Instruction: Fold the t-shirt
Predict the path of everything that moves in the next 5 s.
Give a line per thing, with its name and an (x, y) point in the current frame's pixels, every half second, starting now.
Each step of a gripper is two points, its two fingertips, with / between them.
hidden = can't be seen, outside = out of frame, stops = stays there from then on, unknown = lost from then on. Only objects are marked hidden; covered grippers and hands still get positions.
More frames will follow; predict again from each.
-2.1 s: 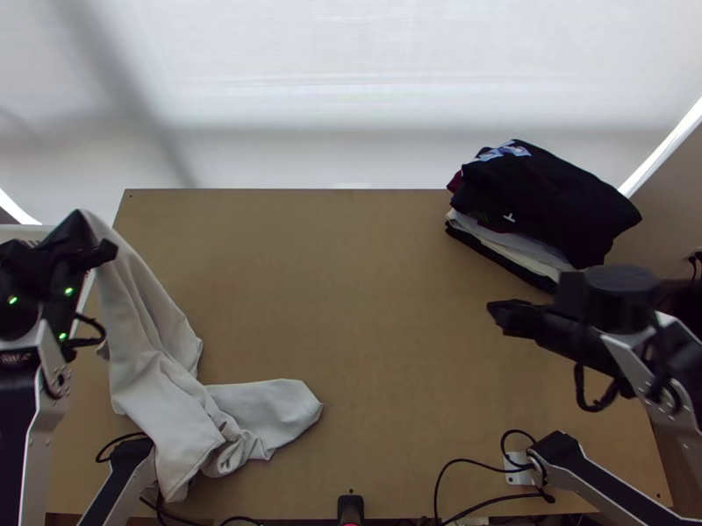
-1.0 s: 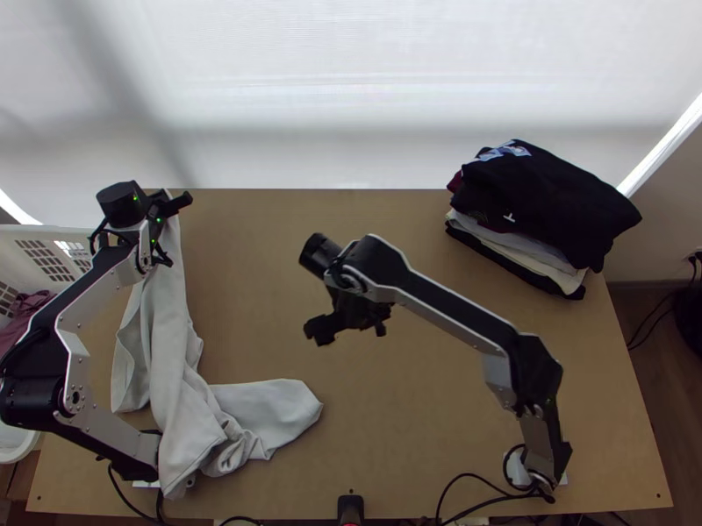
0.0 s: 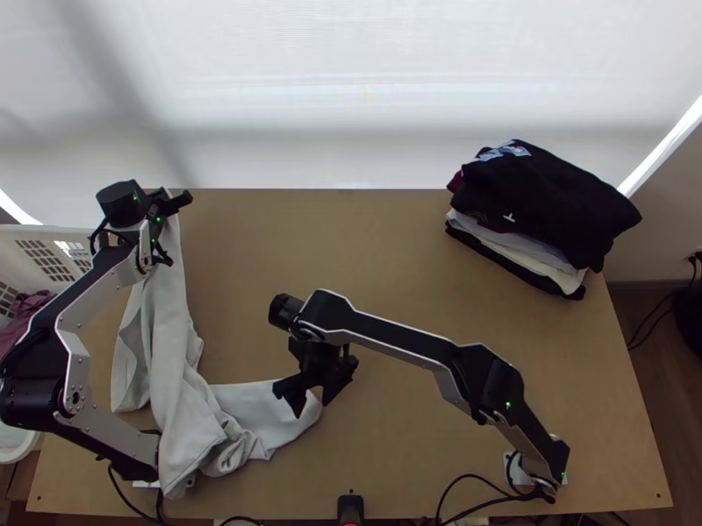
light grey t-shirt: (189, 379) (189, 379) (211, 370) (265, 353) (275, 350) stops
robot's left gripper: (147, 193)/(183, 178) (147, 193)/(183, 178) (144, 191)/(180, 176) (142, 179)/(180, 164) (146, 179)/(178, 167) (144, 183)/(182, 168) (144, 187)/(181, 171) (144, 188)/(181, 173) (143, 189)/(180, 173) (145, 188)/(175, 175) (140, 189)/(170, 175)
robot's right gripper: (308, 409)/(308, 409) (308, 408)/(308, 408) (353, 367)/(353, 367) (422, 334)/(422, 334) (395, 337)/(395, 337) (346, 349)/(346, 349) (322, 380)/(322, 380) (293, 402)/(293, 402) (283, 402)/(283, 402) (267, 399)/(267, 399) (264, 394)/(264, 394)

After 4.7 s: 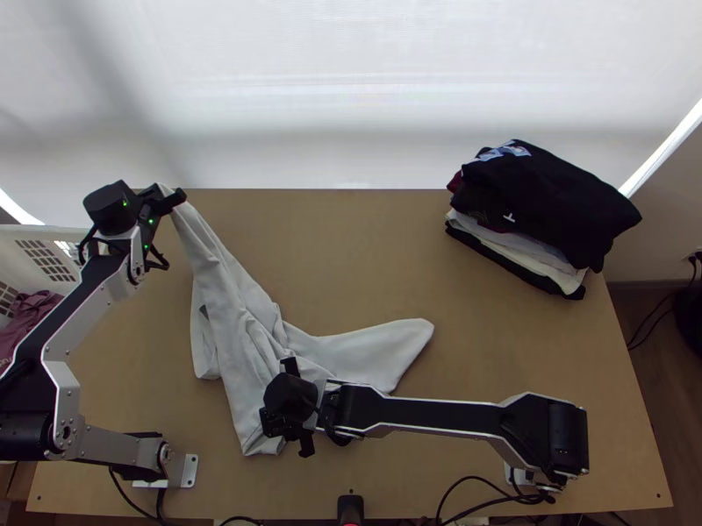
light grey t-shirt: (275, 350) (275, 341) (277, 270) (279, 198) (306, 160) (339, 129) (341, 239) (349, 313) (344, 327) (337, 318) (333, 311)
robot's left gripper: (155, 183)/(161, 180) (124, 190)/(160, 171) (87, 131)/(94, 127) (5, 43)/(48, 1) outside outside outside outside outside/(28, 245) (64, 233)/(100, 217) (122, 191)/(160, 174)
robot's right gripper: (268, 400)/(268, 400) (267, 359)/(267, 359) (337, 247)/(337, 247) (401, 86)/(401, 86) outside outside outside outside (608, 227)/(608, 227) (512, 204)/(512, 204) (464, 190)/(464, 190)

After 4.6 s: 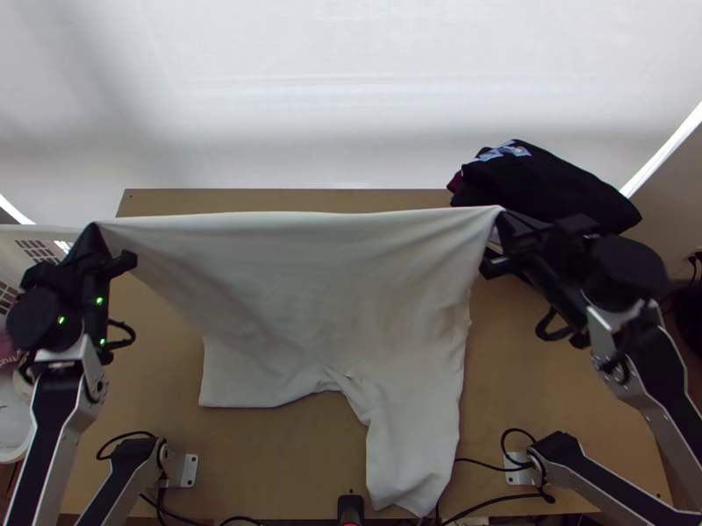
light grey t-shirt: (336, 316) (332, 310) (329, 305) stops
robot's left gripper: (78, 228)/(120, 208) (144, 177)/(151, 174) (156, 179)/(182, 165) (171, 172)/(171, 172) (158, 199)/(158, 199) (160, 279)/(160, 279) (160, 301)/(160, 301) (159, 309)/(159, 309) (164, 371)/(164, 371) (181, 370)/(181, 370) (186, 376)/(186, 376)
robot's right gripper: (493, 201)/(493, 201) (464, 184)/(464, 184) (443, 167)/(443, 167) (453, 153)/(453, 153) (509, 201)/(509, 201) (469, 365)/(469, 365) (448, 381)/(448, 381) (437, 378)/(437, 378) (430, 372)/(430, 372) stops

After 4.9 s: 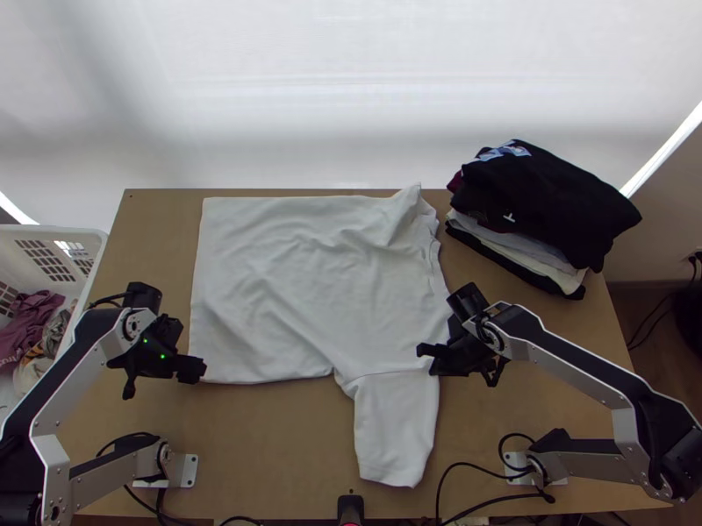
light grey t-shirt: (328, 306) (325, 278) (322, 250) (318, 213) (309, 140) (345, 213) (342, 401) (333, 374) (344, 364) (340, 346) (338, 334)
robot's left gripper: (186, 376)/(186, 376) (193, 361)/(193, 361) (178, 284)/(178, 284) (132, 169)/(132, 169) (13, 76)/(13, 76) outside outside (117, 282)/(117, 282) (162, 268)/(162, 268) (177, 225)/(177, 225) (184, 213)/(184, 213)
robot's right gripper: (430, 370)/(430, 370) (432, 367)/(432, 367) (445, 302)/(445, 302) (477, 165)/(477, 165) (570, 43)/(570, 43) outside outside (515, 264)/(515, 264) (470, 267)/(470, 267) (459, 228)/(459, 228) (453, 210)/(453, 210)

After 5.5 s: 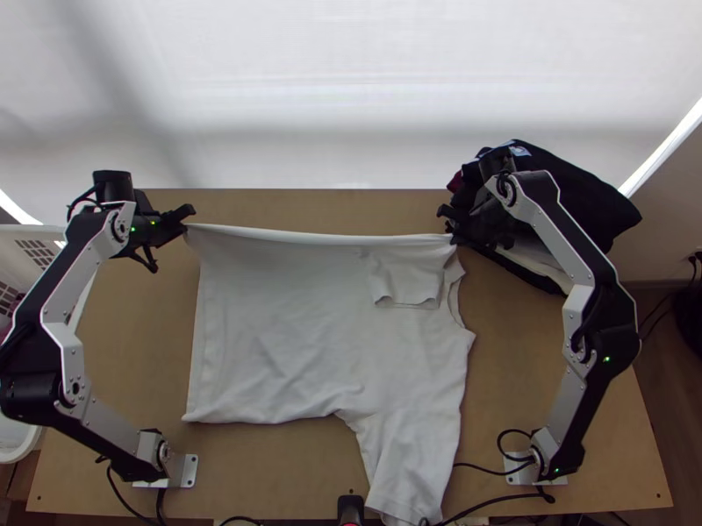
light grey t-shirt: (338, 341) (339, 352) stops
robot's left gripper: (184, 227)/(184, 227) (188, 268)/(188, 268) (191, 287)/(191, 287) (191, 296)/(191, 296) (187, 316)/(187, 316) (185, 324)/(185, 324) (183, 328)/(183, 328) (179, 401)/(179, 401) (180, 417)/(180, 417) (184, 420)/(184, 420) (191, 416)/(191, 416)
robot's right gripper: (453, 241)/(453, 241) (458, 265)/(458, 265) (458, 295)/(458, 295) (477, 314)/(477, 314) (473, 401)/(473, 401) (466, 434)/(466, 434) (448, 425)/(448, 425) (447, 422)/(447, 422) stops

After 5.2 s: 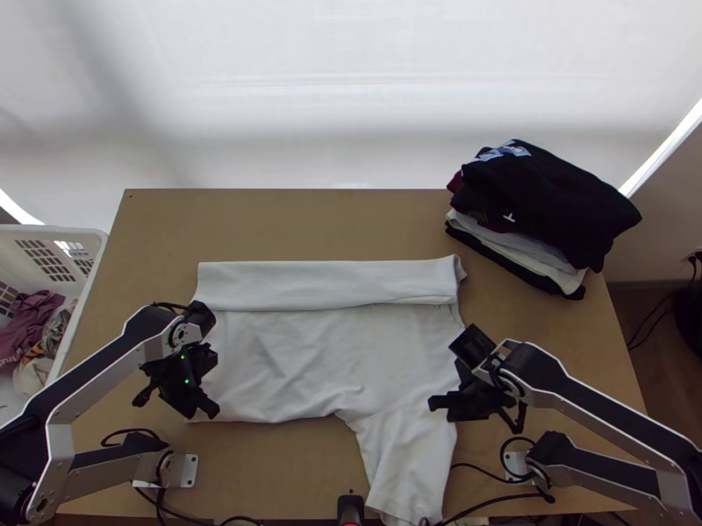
light grey t-shirt: (339, 355) (339, 352) (339, 340) (336, 323) (333, 306) (332, 298) stops
robot's left gripper: (191, 415)/(191, 415) (181, 406)/(181, 406) (186, 350)/(186, 350) (186, 304)/(186, 304) (190, 263)/(190, 263) (191, 255)/(191, 255) (208, 259)/(208, 259) (191, 248)/(191, 248) (191, 274)/(191, 274) (201, 292)/(201, 292) (227, 293)/(227, 293)
robot's right gripper: (446, 417)/(446, 417) (455, 411)/(455, 411) (454, 375)/(454, 375) (454, 311)/(454, 311) (448, 266)/(448, 266) (445, 245)/(445, 245) (448, 233)/(448, 233) (490, 183)/(490, 183) (499, 167)/(499, 167) stops

